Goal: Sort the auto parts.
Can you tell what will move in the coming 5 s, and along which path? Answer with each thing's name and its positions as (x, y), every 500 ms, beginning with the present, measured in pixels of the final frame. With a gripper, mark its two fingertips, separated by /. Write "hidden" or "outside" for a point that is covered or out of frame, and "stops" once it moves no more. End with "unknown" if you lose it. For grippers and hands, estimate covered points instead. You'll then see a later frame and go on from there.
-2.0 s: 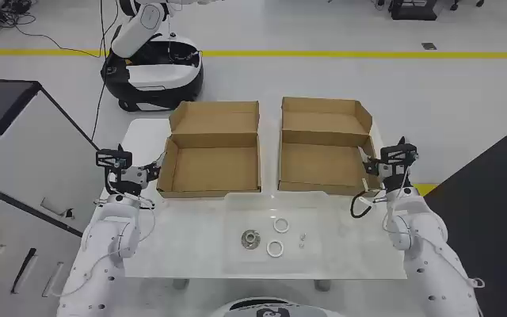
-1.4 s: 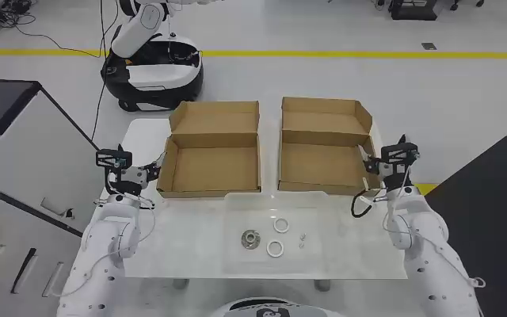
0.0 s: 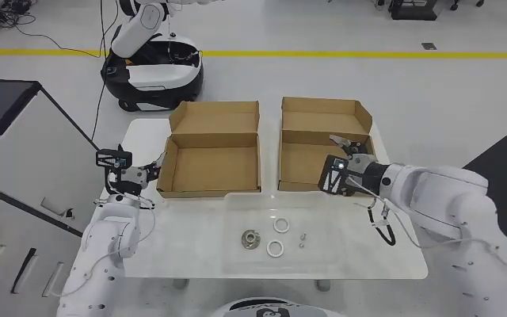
robot's right gripper: (318, 189)/(336, 133) (306, 205)/(309, 149) (319, 223)/(304, 168) (328, 242)/(305, 187) (320, 251)/(304, 196) (313, 252)/(303, 200) (310, 241)/(305, 216) (309, 246)/(305, 222) (307, 246)/(305, 226) (306, 244)/(305, 226) (305, 241)/(304, 229)

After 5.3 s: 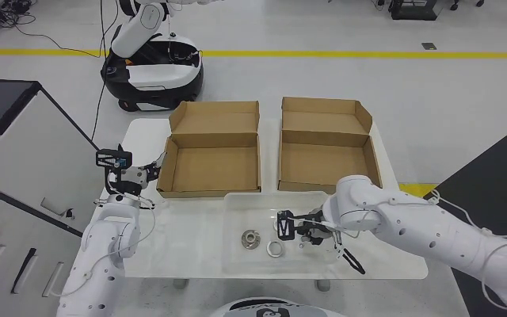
silver bolt: (303, 237) (303, 228) hidden (304, 208) (314, 193) (308, 189) (304, 192) (303, 194) (311, 197) (354, 202) (428, 191)
robot's right gripper: (304, 235)/(304, 234) (303, 225)/(303, 224) (300, 219)/(299, 219) (304, 204)/(304, 204) (315, 189)/(315, 188) (310, 183)/(310, 182) (305, 186)/(305, 185) (305, 186)/(305, 185) (303, 192)/(303, 191) (325, 193)/(324, 192) (415, 180)/(413, 179)

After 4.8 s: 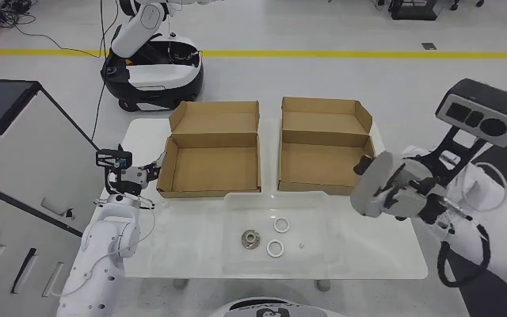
silver bolt: (380, 204) (375, 196) (373, 214) (399, 219) (403, 210) (390, 188) (364, 158) (361, 142) (368, 126) (354, 100) (346, 117)
robot's right gripper: (368, 195)/(366, 193) (378, 188)/(376, 187) (345, 199)/(344, 198) (395, 203)/(393, 202) (360, 200)/(359, 199) (420, 198)/(418, 196) (365, 153)/(363, 152) (364, 149)/(364, 149) (376, 117)/(376, 117) (358, 90)/(358, 90) (347, 116)/(347, 115)

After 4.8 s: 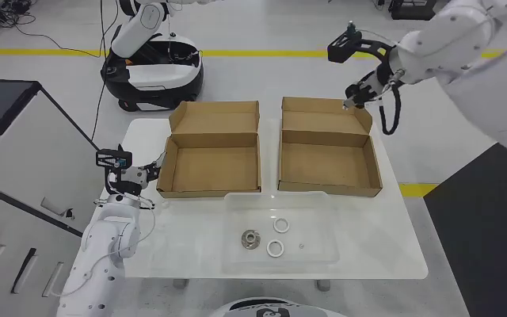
silver bolt: (345, 106) (347, 132) (344, 151) (344, 163) (347, 168) (347, 169) (348, 172) stops
robot's right gripper: (349, 104)/(350, 103) (350, 130)/(350, 130) (347, 150)/(347, 149) (347, 164)/(347, 163) (351, 171)/(351, 171) (351, 165)/(351, 164) (351, 171)/(352, 170) (337, 177)/(366, 166) (340, 165)/(379, 146) (330, 161)/(365, 131) (316, 190)/(340, 145)

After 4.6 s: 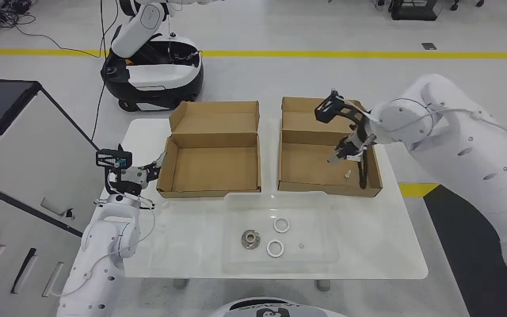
robot's right gripper: (327, 164)/(360, 131) (316, 197)/(337, 149) (312, 232)/(328, 180) (306, 251)/(321, 199) (305, 243)/(313, 217) (304, 251)/(311, 229) (304, 253)/(311, 234) (300, 253)/(306, 237) (300, 251)/(305, 238) stops

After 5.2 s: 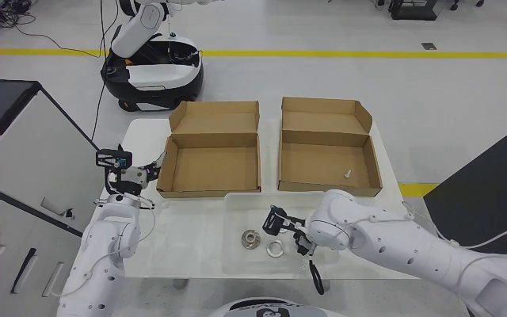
small silver nut: hidden hidden hidden hidden (311, 216) (324, 206) (339, 198) (359, 191) (385, 193) (406, 203) (423, 213)
robot's right gripper: (299, 249)/(303, 238) (302, 243)/(302, 242) (301, 236)/(301, 235) (308, 224)/(308, 224) (315, 210)/(315, 209) (325, 202)/(325, 202) (335, 192)/(335, 192) (354, 191)/(353, 191) (377, 187)/(376, 186) (409, 195)/(407, 194) (423, 207)/(420, 206)

